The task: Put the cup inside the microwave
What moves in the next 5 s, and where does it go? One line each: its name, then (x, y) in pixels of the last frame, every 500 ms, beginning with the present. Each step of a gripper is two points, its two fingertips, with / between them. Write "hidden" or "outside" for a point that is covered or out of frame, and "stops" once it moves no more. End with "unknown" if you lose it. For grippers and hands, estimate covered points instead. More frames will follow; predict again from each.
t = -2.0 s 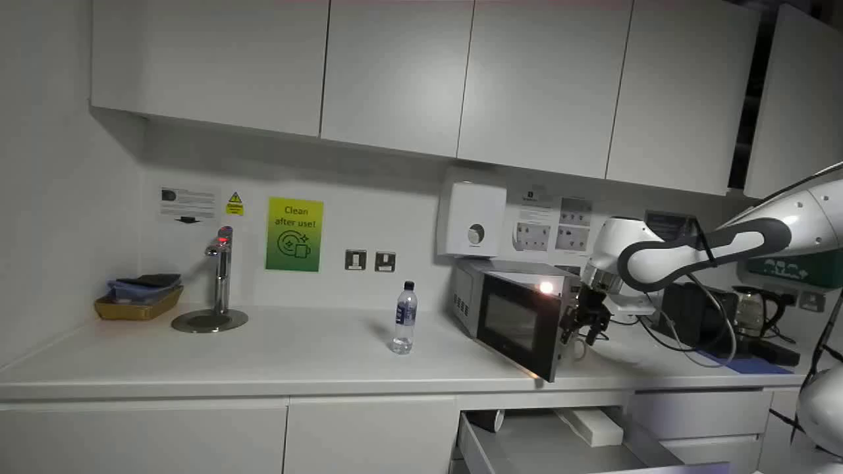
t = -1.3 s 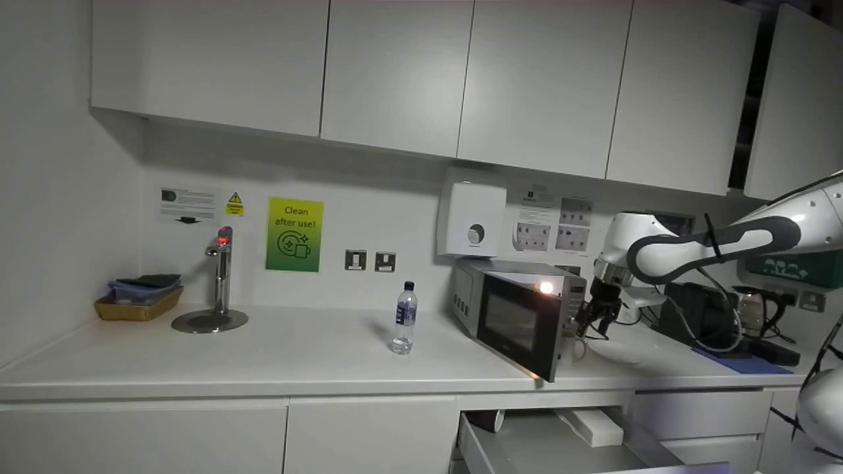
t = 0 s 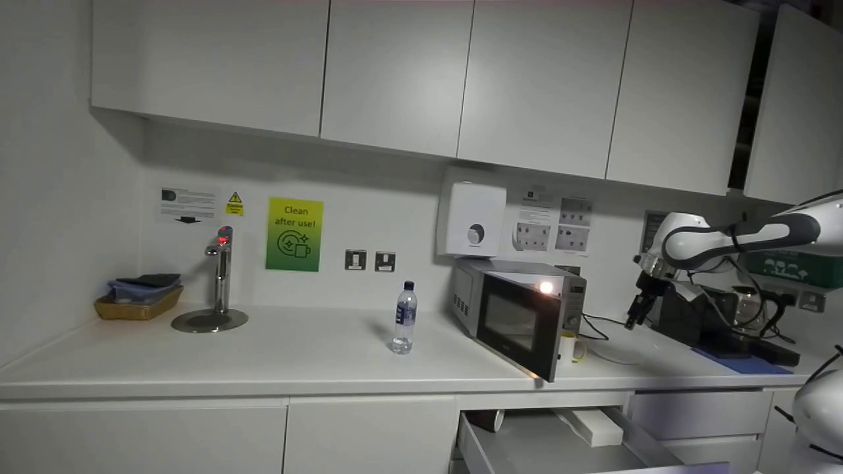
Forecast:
gripper: (637, 323)/(628, 329) (636, 323)/(628, 329) (639, 324)/(635, 331) (631, 323)/(629, 332) (615, 329)/(616, 339) (605, 331)/(609, 340) (604, 332)/(608, 340) (597, 334)/(601, 344) (590, 338)/(595, 350) (587, 333)/(593, 346) (580, 333)/(586, 345)

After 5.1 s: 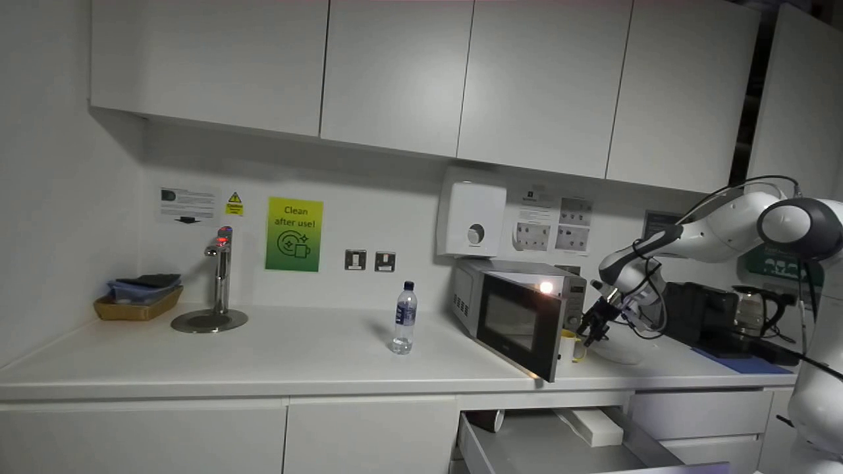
white mug with yellow handle: (568, 348) (567, 347) (566, 346) (566, 346) (564, 341) (559, 330) (554, 325) (549, 321) hidden hidden hidden
gripper: (579, 333)/(584, 346) (576, 337)/(581, 347) (575, 341)/(576, 344) (575, 341)/(576, 343) (576, 334)/(576, 336) (570, 324)/(569, 325) (564, 318)/(562, 319) (560, 311)/(558, 313) (555, 308)/(553, 310) (548, 306)/(546, 307) (543, 306)/(540, 307)

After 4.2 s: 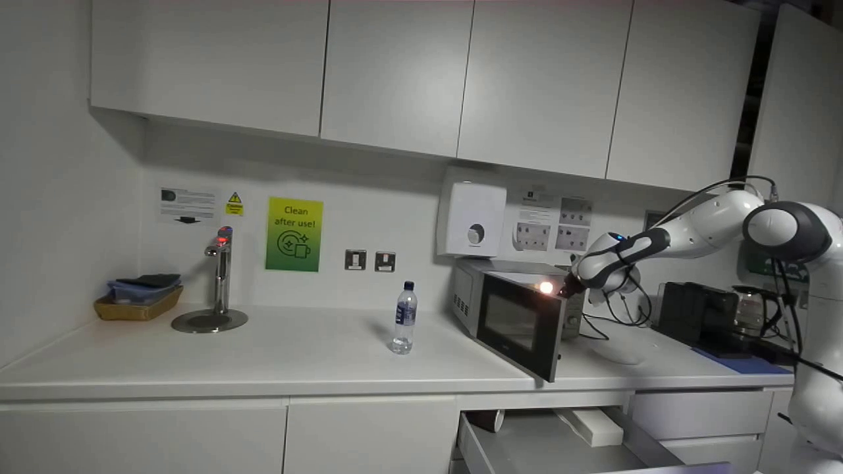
gripper: (553, 307)/(551, 309) (545, 305)/(543, 307) (542, 307)/(540, 308) (540, 307)/(538, 308) (538, 306)/(536, 307) (537, 305)/(534, 306) (534, 305)/(532, 306) (532, 306)/(530, 308) (530, 307)/(528, 308) (529, 305)/(526, 307) (530, 298)/(520, 302)

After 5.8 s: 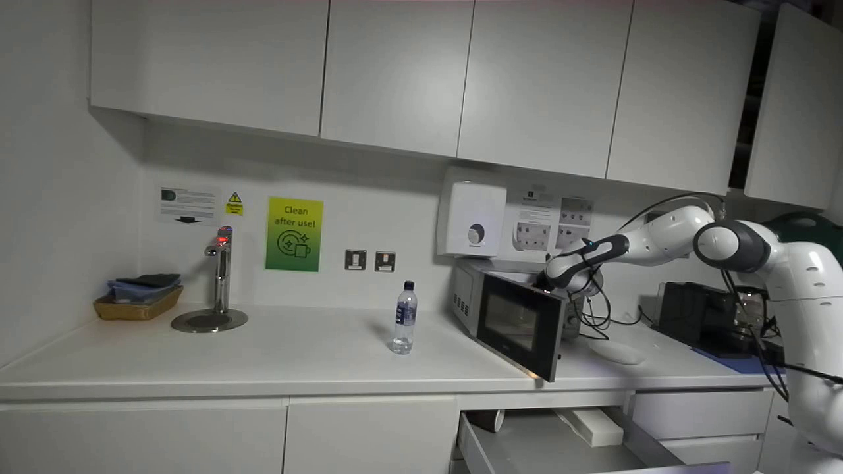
gripper: (530, 297)/(518, 302) (531, 297)/(518, 302) (536, 298)/(524, 303) (549, 303)/(538, 309) (570, 296)/(559, 302) (583, 285)/(572, 290) (597, 277)/(586, 283) (603, 273)/(592, 278) (585, 273)/(579, 280) (559, 267)/(560, 278) (529, 267)/(536, 279)

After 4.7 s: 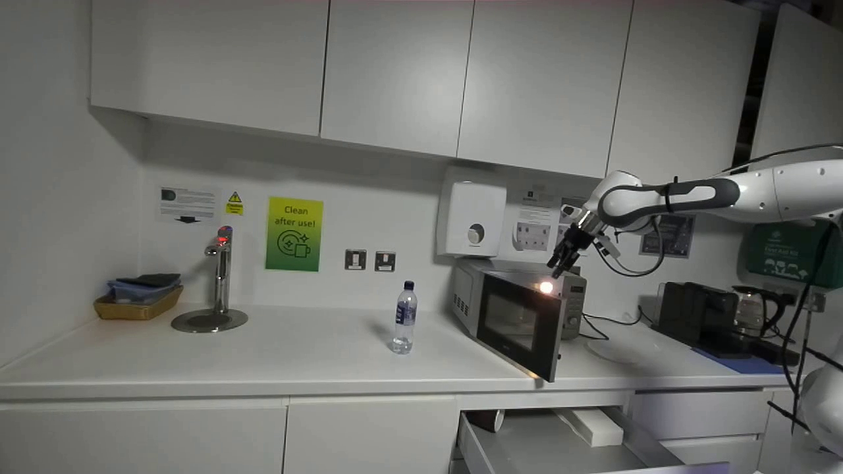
black microwave door: (519, 325) (519, 325) (524, 324) (529, 322) (532, 320) (533, 316) (533, 313) (532, 312) stops
gripper: (548, 267)/(552, 278) (521, 266)/(530, 278) (512, 273)/(525, 283) (511, 295)/(524, 304) (517, 303)/(530, 313) (526, 292)/(537, 304) (545, 287)/(550, 299) (562, 287)/(563, 299) (560, 285)/(561, 296) (570, 278)/(573, 288) (603, 266)/(600, 276)

